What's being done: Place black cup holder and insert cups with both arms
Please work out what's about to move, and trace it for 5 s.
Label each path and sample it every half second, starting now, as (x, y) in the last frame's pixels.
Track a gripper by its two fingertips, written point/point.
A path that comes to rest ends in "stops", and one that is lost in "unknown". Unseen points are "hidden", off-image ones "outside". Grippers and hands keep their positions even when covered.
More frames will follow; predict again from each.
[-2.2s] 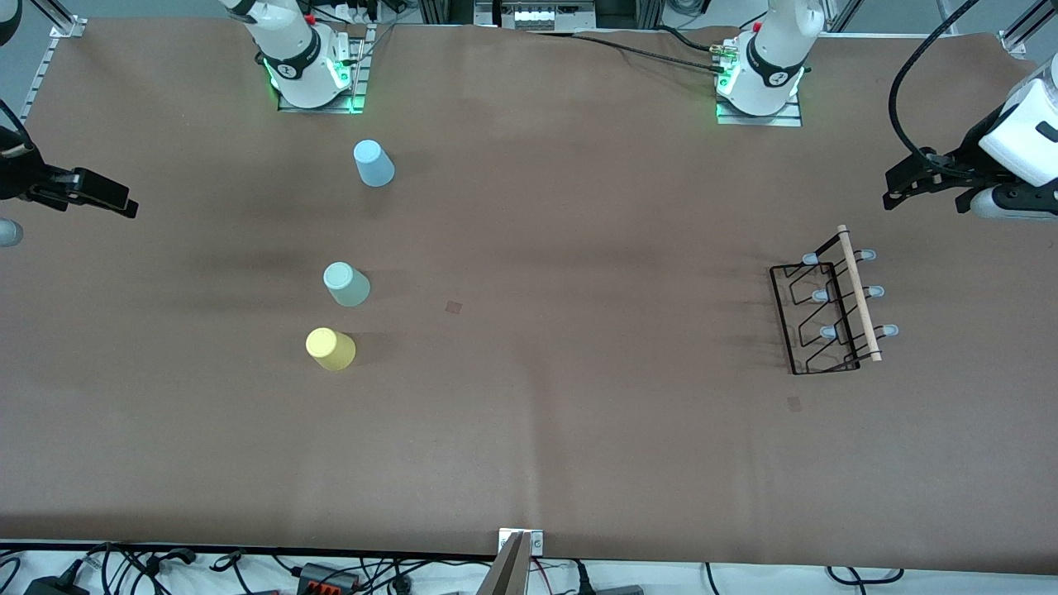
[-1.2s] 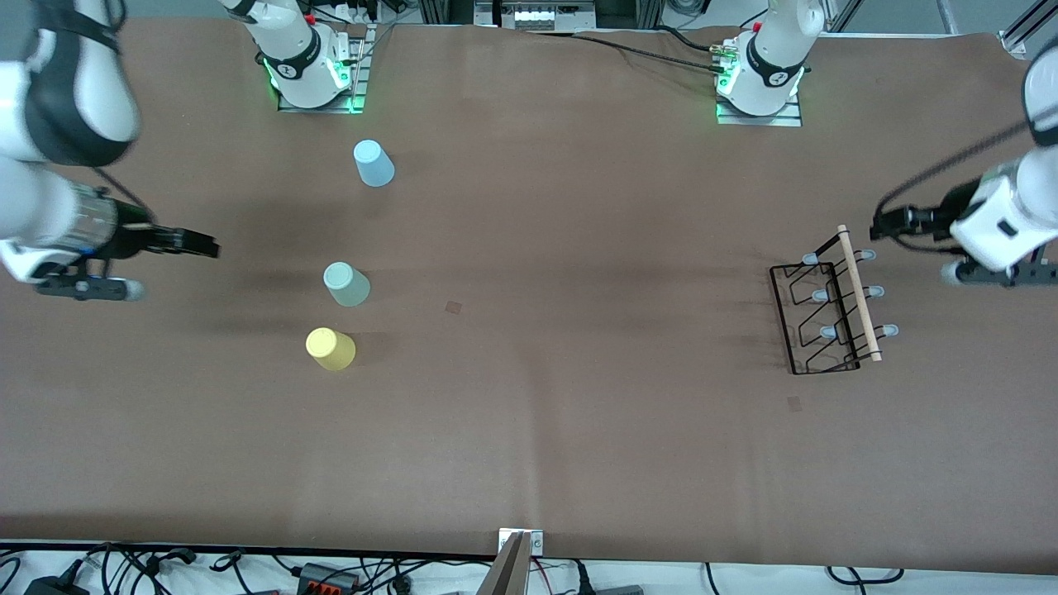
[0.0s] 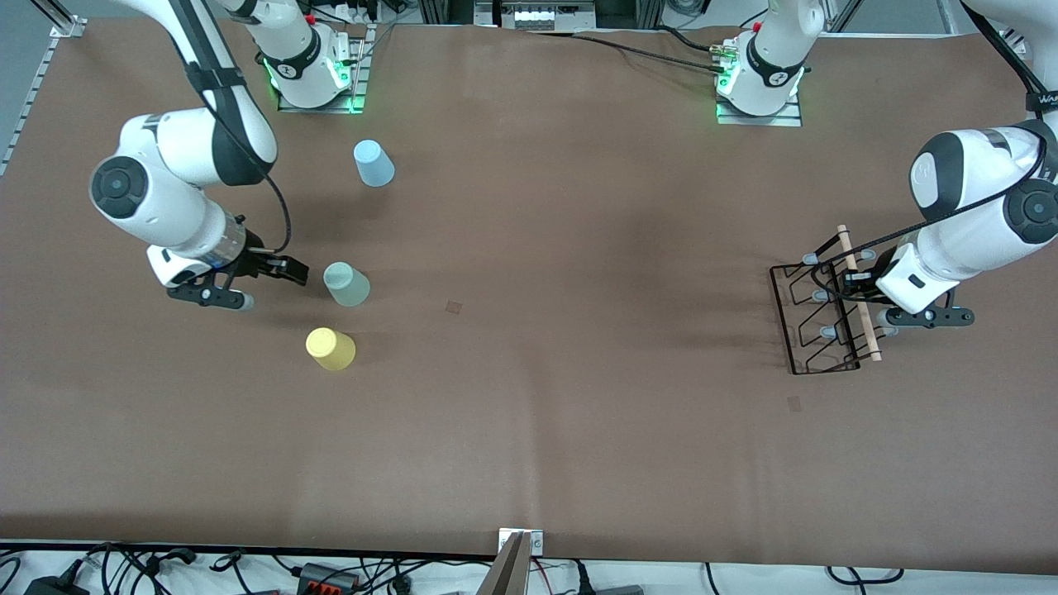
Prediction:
black wire cup holder with wooden handle: (830, 306) (831, 312) (819, 320) (765, 319) (645, 298) (547, 269) (540, 255) stops
pale green cup: (346, 284) (346, 284) (346, 284) (346, 284) (345, 284) (341, 281) (325, 270) (322, 268) (366, 249) (426, 223) (487, 197)
robot's left gripper: (843, 294)/(865, 294) (851, 297)/(859, 297) (870, 305)/(879, 306) (791, 292)/(800, 295) (641, 257)/(650, 259) (546, 238)/(554, 240) (534, 235)/(543, 237) (533, 235)/(542, 237) (542, 243)/(585, 247) (656, 267)/(710, 282) (743, 270)/(799, 286)
robot's right gripper: (258, 274)/(302, 281) (291, 282)/(334, 289) (310, 285)/(351, 291) (321, 281)/(361, 286) (323, 279)/(361, 284) (322, 276)/(352, 280) (302, 261)/(334, 264) (302, 261)/(334, 265) (299, 261)/(331, 265) (376, 209)/(407, 223) (476, 179)/(504, 195)

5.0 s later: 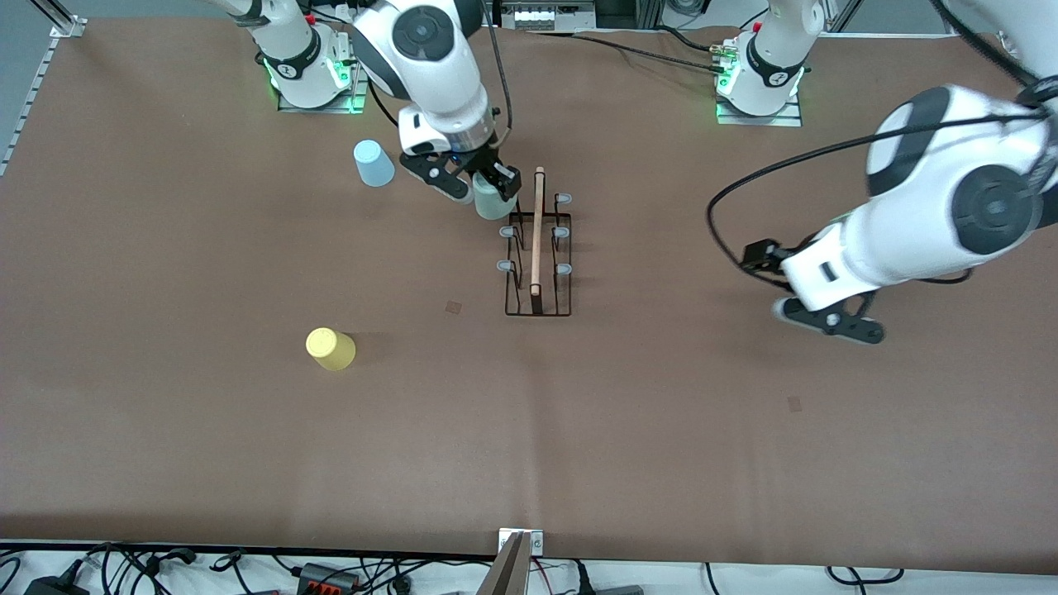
pale green cup: (491, 195) (499, 197) (503, 203) (511, 209) stops
yellow cup: (331, 349) (331, 349) (331, 349) (331, 349) (331, 349) (331, 349) (331, 349) (331, 349) (337, 349) (386, 319) (467, 275)
robot's left gripper: (749, 268)/(805, 284) (870, 253)/(935, 264) (897, 212)/(960, 216) (882, 200)/(943, 202) (883, 201)/(944, 202) (883, 201)/(944, 203) (884, 205)/(946, 207) stops
robot's right gripper: (478, 180)/(505, 196) (486, 182)/(514, 198) (488, 181)/(517, 197) (432, 216)/(473, 237) (290, 290)/(340, 294) (276, 343)/(325, 339) (298, 354)/(344, 349) (305, 349)/(349, 344) (307, 352)/(339, 348) (367, 308)/(401, 312) (462, 252)/(493, 265)

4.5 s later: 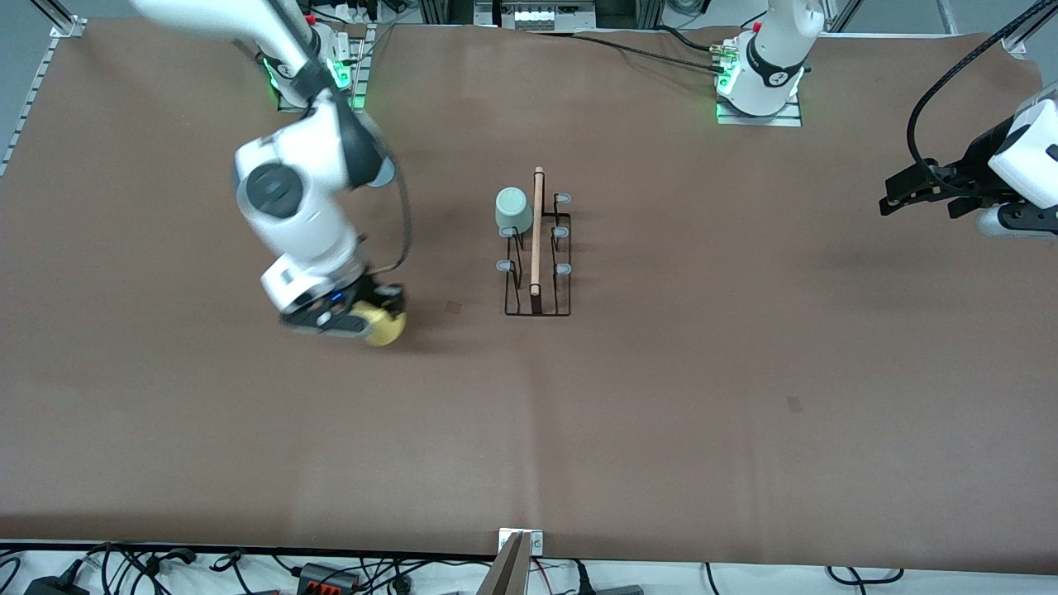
yellow cup: (380, 322) (465, 276) (488, 268) (500, 271) (509, 271) stops
robot's right gripper: (361, 311)/(395, 315) (461, 253)/(491, 266) (474, 257)/(503, 271) (485, 259)/(514, 272) (449, 262)/(490, 282) (264, 247)/(320, 259) (68, 232)/(120, 247) (38, 203)/(95, 217) (49, 216)/(111, 222) (45, 214)/(109, 220) (45, 205)/(111, 210)

